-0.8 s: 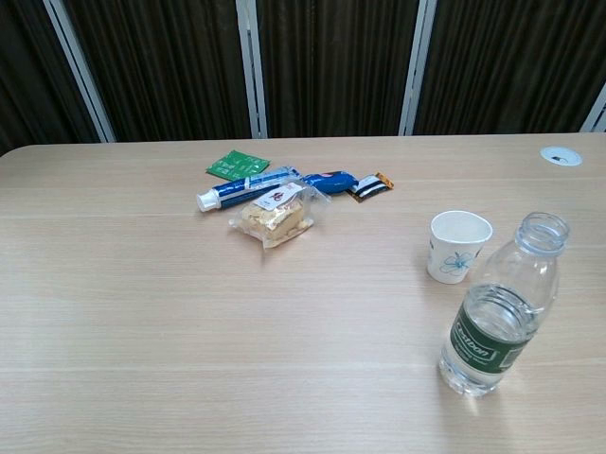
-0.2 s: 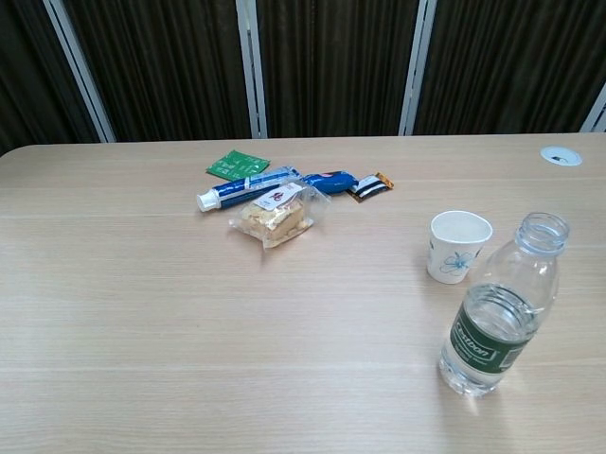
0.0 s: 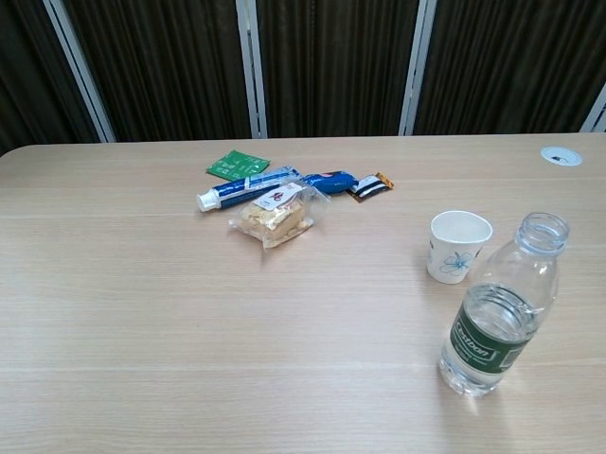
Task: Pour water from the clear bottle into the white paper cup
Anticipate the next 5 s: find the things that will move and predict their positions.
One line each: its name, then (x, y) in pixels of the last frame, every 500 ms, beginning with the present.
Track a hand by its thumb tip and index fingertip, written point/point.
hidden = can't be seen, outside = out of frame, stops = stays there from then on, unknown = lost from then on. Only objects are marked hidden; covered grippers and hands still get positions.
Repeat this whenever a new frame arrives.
clear plastic water bottle with green label: (500, 311) (500, 311) (500, 311) (500, 311) (489, 309) (479, 305) (503, 274) (554, 223) (604, 181) (594, 180) (580, 180)
five-fingered robot hand: outside outside (604, 383)/(520, 253) (549, 387)/(463, 261) (496, 382)/(421, 261) (463, 365)/(409, 277) (475, 324)/(443, 278) (524, 268)/(508, 239) (582, 219)/(574, 175) (581, 216)/(569, 157) (577, 213)/(558, 155)

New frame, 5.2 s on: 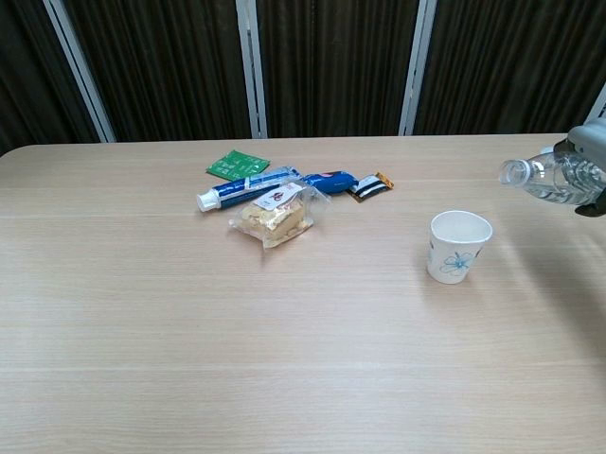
clear plastic water bottle with green label: (575, 179) (570, 172) (566, 166) (566, 167) (567, 167) (584, 162) (577, 187) (514, 270) (459, 296) (454, 291) (470, 288)
five-fingered robot hand: (575, 211)/(555, 154) (576, 201)/(552, 146) (574, 195)/(550, 141) (576, 197)/(551, 142) (576, 197)/(551, 142) (567, 200)/(558, 150) (547, 234)/(540, 198) (486, 323)/(468, 291) (433, 347)/(419, 314) (429, 339)/(394, 278) (464, 340)/(412, 235)

